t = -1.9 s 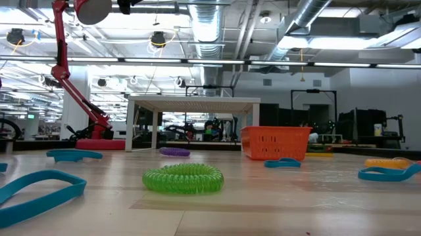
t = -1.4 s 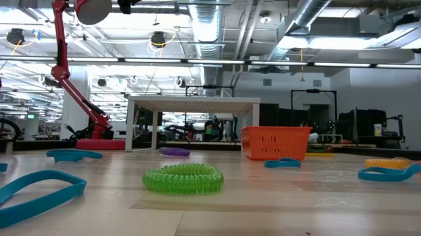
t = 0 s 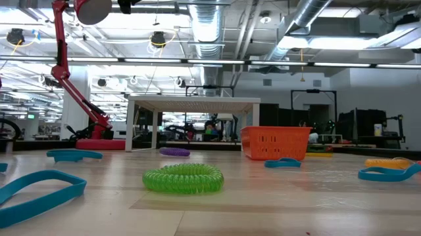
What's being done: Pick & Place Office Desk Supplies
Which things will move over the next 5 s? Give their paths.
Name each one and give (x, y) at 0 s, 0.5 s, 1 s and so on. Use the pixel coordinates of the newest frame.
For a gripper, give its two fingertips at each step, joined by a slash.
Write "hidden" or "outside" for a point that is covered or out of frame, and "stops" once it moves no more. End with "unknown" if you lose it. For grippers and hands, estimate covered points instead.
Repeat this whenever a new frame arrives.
yellow crayon box: (318, 151) (318, 151) (318, 151) (318, 151) (318, 151) (318, 151) (318, 151) (318, 151) (329, 140) (373, 98) (414, 58)
robot's left gripper: outside outside outside outside outside outside outside outside (179, 3)/outside outside outside
robot's right gripper: outside outside outside outside (326, 91)/(327, 86) (302, 128)/(303, 122) (321, 150)/(322, 146) (323, 153)/(323, 153) (335, 129)/(335, 129) (383, 83)/(383, 83) outside

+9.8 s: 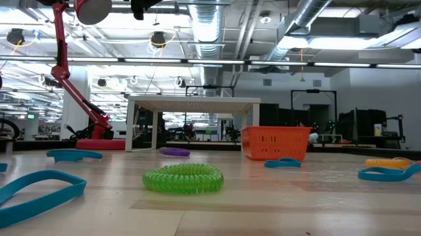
orange spiral band: (389, 164) (389, 164) (389, 164) (389, 164) (389, 164) (389, 164) (389, 164) (389, 164) (386, 163) (339, 122) (295, 97)
robot's right gripper: outside outside outside (379, 93)/(377, 94) (350, 107)/(355, 108) (366, 148)/(372, 142) (387, 154)/(390, 150) (385, 163)/(389, 158) (384, 172)/(385, 170) (350, 134)/(350, 134) (290, 86)/(290, 86)

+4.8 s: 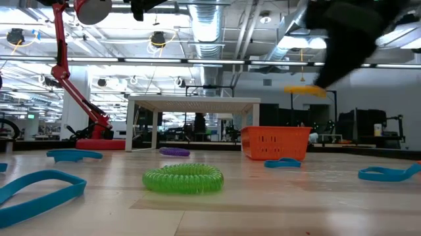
orange spiral band: (305, 90) (280, 107) (267, 131) (272, 153) stops
red spiral band: (420, 163) (420, 163) (420, 163) (420, 163) (420, 163) (420, 163) (420, 163) hidden (393, 150) (330, 121) hidden
robot's right gripper: (311, 94)/(311, 94) (275, 97)/(275, 97) (271, 120)/(272, 120) (279, 118)/(283, 119) (360, 113)/(357, 115) (403, 112)/(402, 113) (420, 145)/(420, 146) outside (418, 173)/(418, 172) (302, 90)/(302, 90) (262, 101)/(262, 101)

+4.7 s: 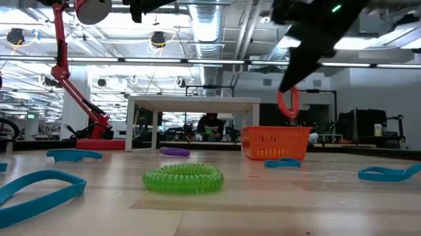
blue spiral band: hidden hidden hidden hidden hidden hidden hidden hidden hidden (7, 134) (195, 29)
robot's left gripper: outside outside (180, 3)/outside (165, 50)/(165, 42) (110, 70)/(106, 49) outside outside outside outside outside (206, 34)/(206, 34)
robot's right gripper: (280, 91)/(280, 91) (265, 112)/(266, 111) (255, 103)/(261, 100) (248, 75)/(253, 72) (265, 66)/(267, 64) (270, 55)/(271, 54) (271, 52)/(272, 51) (272, 52)/(273, 51) (273, 51)/(273, 51) (285, 42)/(283, 44) (310, 22)/(304, 28)

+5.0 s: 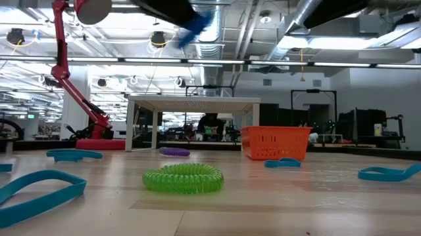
blue spiral band: (195, 29) (238, 66) (265, 93) (267, 100) hidden hidden hidden hidden hidden hidden hidden
robot's left gripper: (206, 34)/(206, 34) (260, 60)/(260, 59) (269, 99)/(269, 99) (269, 97)/(274, 96) (246, 93)/(253, 92) (180, 118)/(183, 120) (179, 149)/(180, 152) (180, 152)/(181, 153) (178, 155)/(177, 154) (180, 153)/(179, 155) (176, 163)/(176, 165)
robot's right gripper: (310, 22)/(304, 28) (337, 5)/(326, 17) outside/(338, 8) (354, 8)/(341, 18) (358, 12)/(345, 21) (361, 10)/(347, 19) (360, 15)/(347, 23) (364, 14)/(350, 22) (364, 14)/(351, 22) (364, 14)/(351, 22) (371, 12)/(356, 22)

